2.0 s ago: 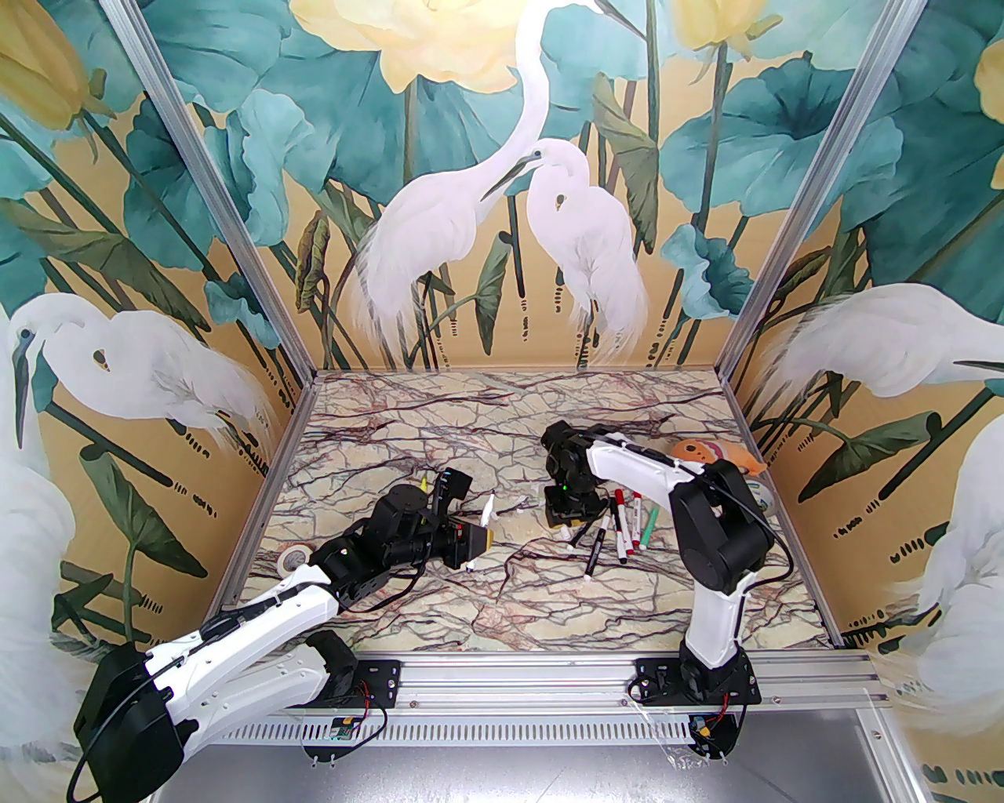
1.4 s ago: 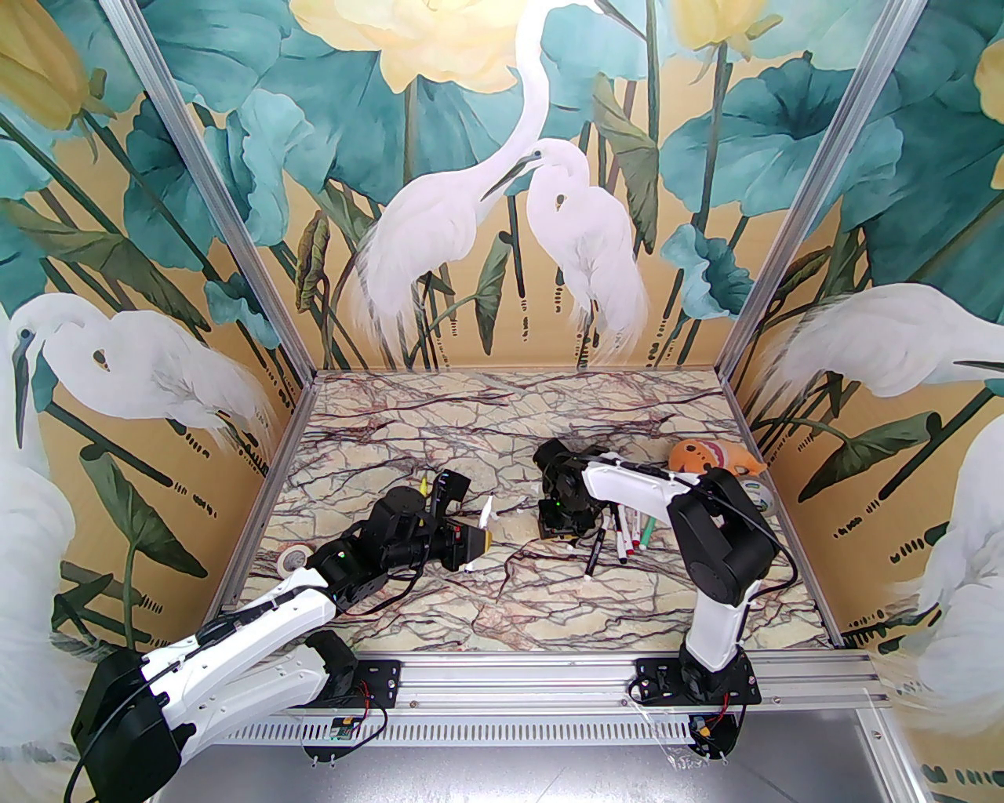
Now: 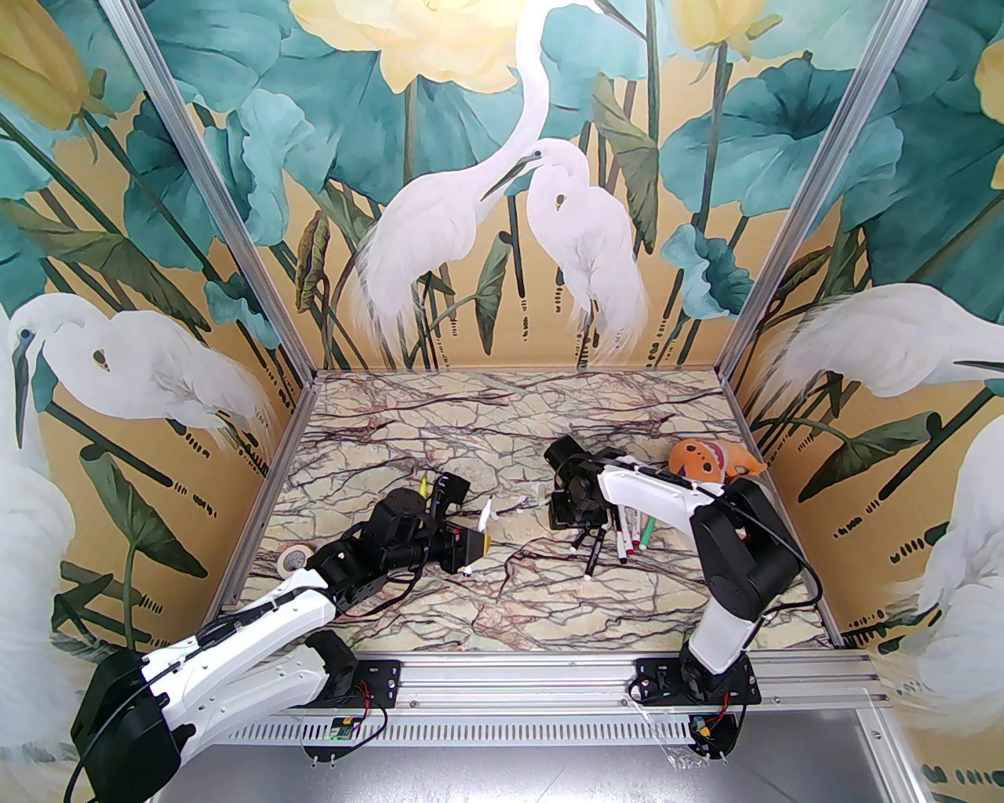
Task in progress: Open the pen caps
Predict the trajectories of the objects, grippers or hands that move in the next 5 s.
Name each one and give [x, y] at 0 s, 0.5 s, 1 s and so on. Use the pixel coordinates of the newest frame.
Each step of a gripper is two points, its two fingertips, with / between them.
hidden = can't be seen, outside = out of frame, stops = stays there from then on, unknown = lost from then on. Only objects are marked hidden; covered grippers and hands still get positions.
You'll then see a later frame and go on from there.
right gripper: [554, 525]/[571, 529] [547, 525]/[565, 529] [540, 524]/[559, 529] [544, 521]/[560, 527] [549, 522]/[563, 532] [544, 524]/[557, 536] [541, 524]/[553, 536] [538, 516]/[550, 528] stops

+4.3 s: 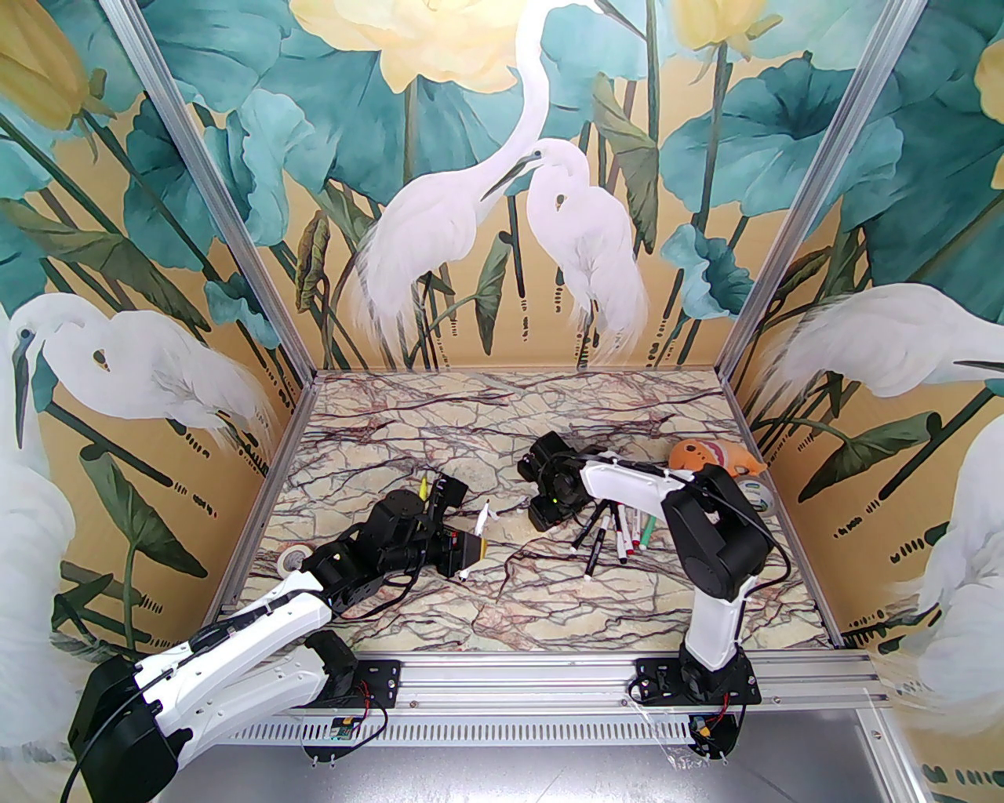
translucent white pen cap: hidden [551, 527] hidden hidden hidden hidden hidden [551, 502] stops
left gripper: [486, 549]/[486, 543] [486, 549]/[486, 543] [486, 549]/[486, 543] [485, 549]/[485, 543] [485, 549]/[485, 543] [485, 548]/[485, 542] [485, 547]/[485, 541] [485, 546]/[485, 540] [485, 546]/[485, 540] [480, 544]/[480, 538] [469, 536]/[467, 532]
right gripper: [533, 519]/[546, 530] [536, 512]/[549, 523] [538, 518]/[550, 530] [539, 526]/[550, 538] [538, 525]/[545, 533] [539, 517]/[544, 521] [542, 508]/[548, 511] [546, 499]/[552, 500] [543, 496]/[551, 499] [543, 488]/[554, 497] [541, 472]/[546, 485]

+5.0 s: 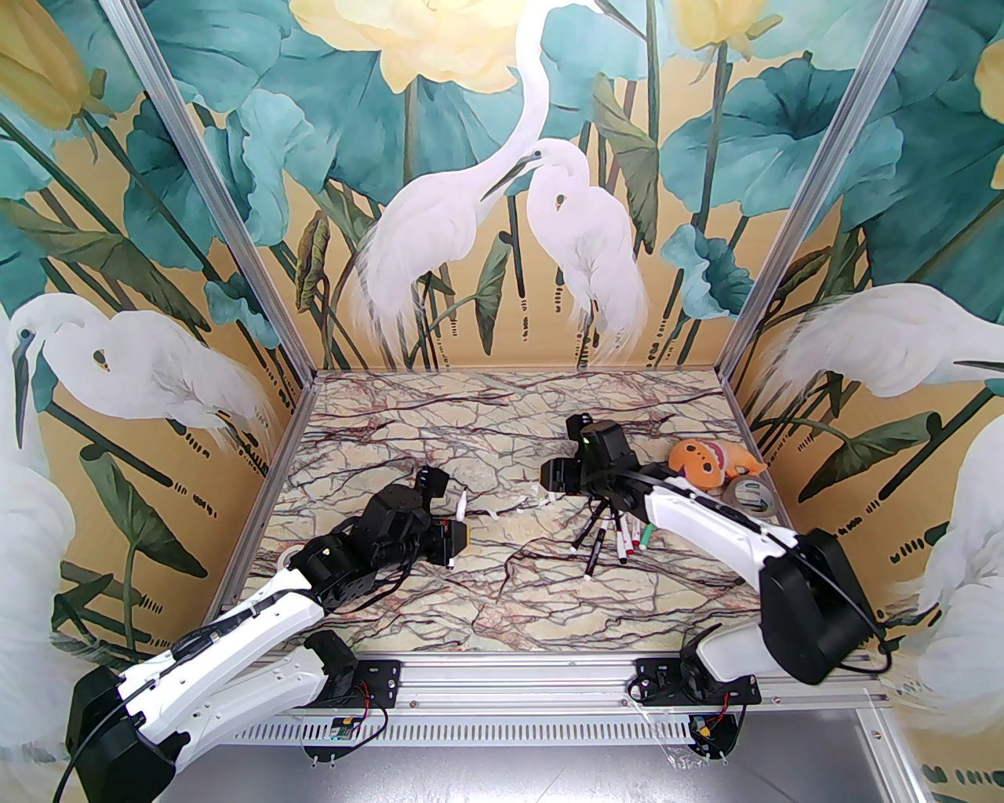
white pen: [458, 530] [454, 519] [450, 506] [444, 501] stops
left gripper: [469, 536]/[467, 532] [462, 525]/[458, 522] [456, 512]/[450, 510] [449, 507]/[442, 505] [446, 507]/[438, 505] [447, 507]/[435, 504] [451, 503]/[437, 499] [459, 493]/[447, 488] [483, 513]/[476, 505] [488, 526]/[483, 516] [488, 529]/[483, 518]
right gripper: [541, 472]/[546, 485] [541, 482]/[544, 494] [543, 490]/[545, 501] [545, 496]/[547, 507] [546, 500]/[548, 511] [546, 502]/[549, 513] [552, 504]/[556, 516] [568, 506]/[572, 519] [582, 504]/[592, 515] [590, 506]/[602, 516] [591, 508]/[604, 516]

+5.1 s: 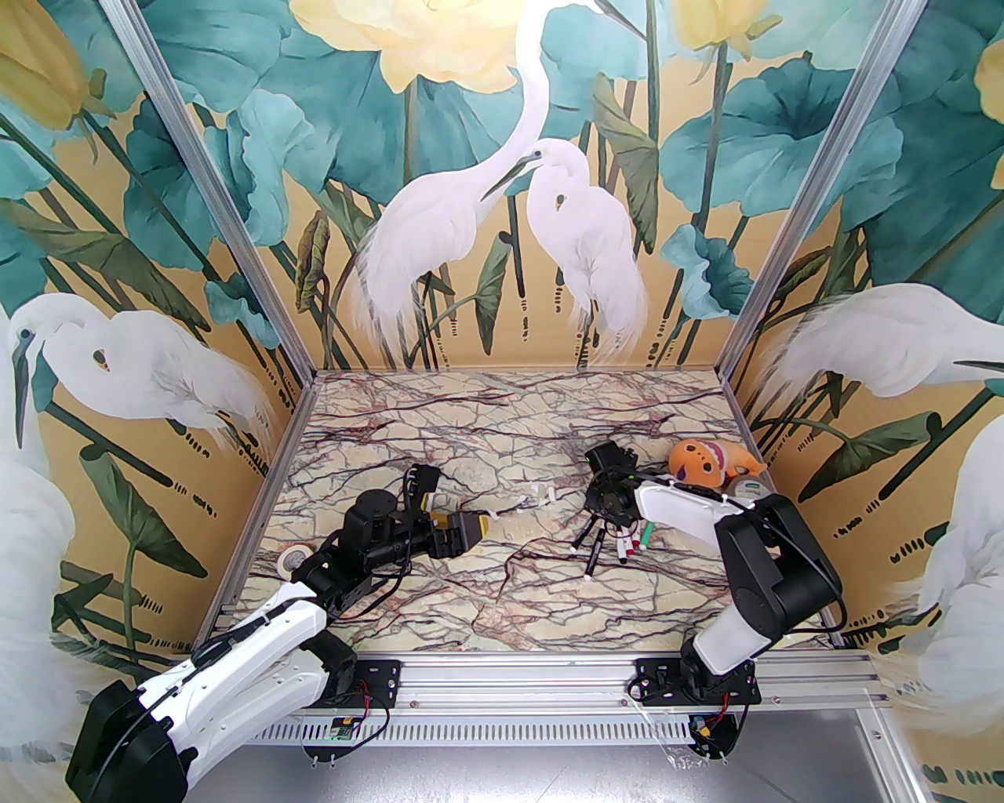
black marker pen: [588, 525] [585, 521] [585, 519] [565, 515] [545, 511] [532, 511] [530, 514] [524, 524] stops
black pen cap: hidden [591, 503] [590, 500] [570, 494] [549, 489] [539, 486] [538, 489] [534, 497] stops
left gripper: [488, 529]/[483, 518] [488, 529]/[483, 518] [489, 529]/[485, 518] [510, 515]/[506, 505] [531, 502]/[527, 493] [548, 501]/[543, 491] [551, 504]/[548, 499] [544, 521]/[544, 517] [543, 527]/[543, 522] stops
right gripper: [591, 508]/[604, 516] [587, 505]/[595, 508] [585, 502]/[593, 503] [565, 489]/[571, 493] [545, 477]/[549, 483] [534, 471]/[537, 477] [533, 473]/[537, 479] [532, 477]/[534, 485] [529, 486]/[530, 492] [527, 475]/[530, 483] [522, 478]/[525, 485]

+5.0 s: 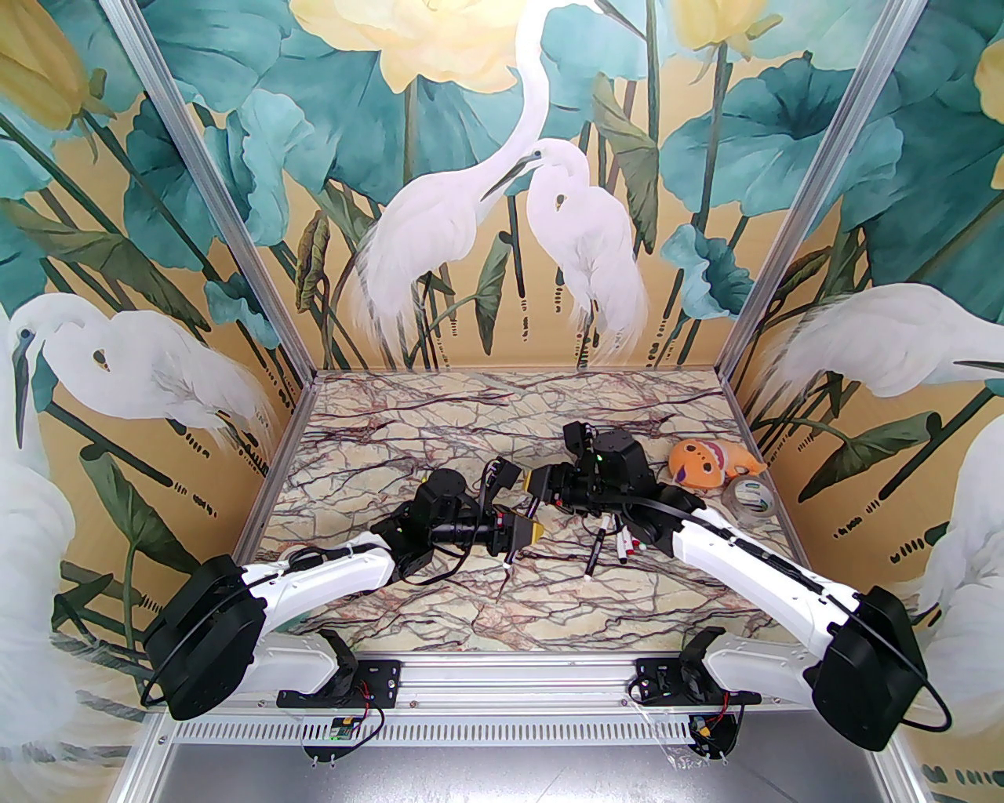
black marker pen: [522, 529] [522, 529] [522, 529] [522, 533] [529, 541] [513, 540] [491, 542] [488, 546] [486, 549] [486, 549] [478, 541]
black pen cap: [535, 500] [535, 500] [535, 500] [537, 502] [555, 477] [568, 477] [562, 486] [560, 488] [559, 494] stops
left gripper: [543, 533]/[543, 529] [544, 532]/[544, 528] [544, 532]/[544, 527] [546, 533]/[546, 529] [549, 549]/[549, 544] [533, 547]/[533, 543] [511, 546]/[511, 540] [507, 549]/[507, 543] [505, 552]/[505, 546] [505, 552]/[505, 546] [491, 542]/[489, 537]
right gripper: [522, 478]/[525, 485] [523, 480]/[525, 485] [524, 481]/[525, 486] [525, 481]/[527, 486] [546, 466]/[547, 470] [560, 466]/[562, 470] [557, 480]/[563, 484] [557, 485]/[563, 486] [554, 489]/[563, 491] [552, 485]/[566, 490] [540, 503]/[547, 512]

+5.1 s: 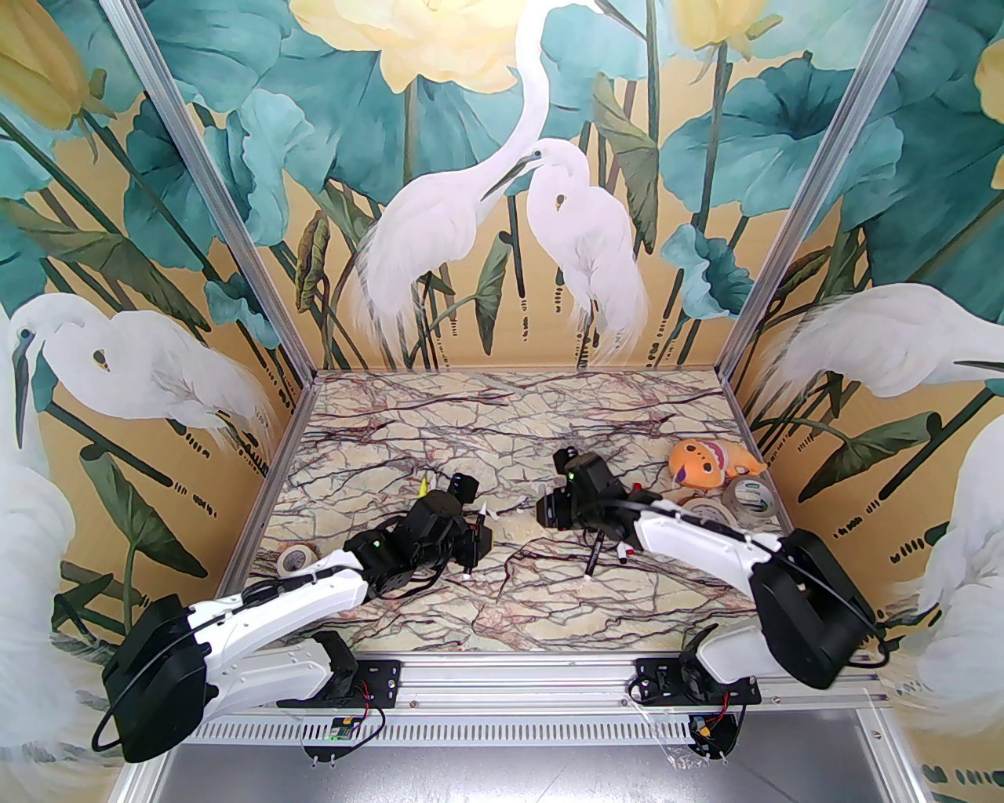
black marker pen: [475, 540] [457, 514] [453, 509] [449, 504] [447, 502] [447, 502] hidden hidden hidden hidden hidden
left gripper: [488, 540]/[485, 535] [463, 518]/[457, 516] [458, 513]/[451, 511] [453, 508]/[446, 506] [454, 505]/[442, 503] [465, 506]/[452, 501] [500, 535]/[492, 527] [514, 547]/[510, 537] stops
right gripper: [537, 508]/[543, 518] [496, 550]/[500, 563] [486, 555]/[491, 569] [476, 560]/[482, 574] [476, 560]/[483, 574] [498, 555]/[503, 569] [563, 533]/[571, 543] [590, 526]/[603, 533] [591, 522]/[603, 528] [588, 518]/[598, 523] [585, 514]/[593, 518]

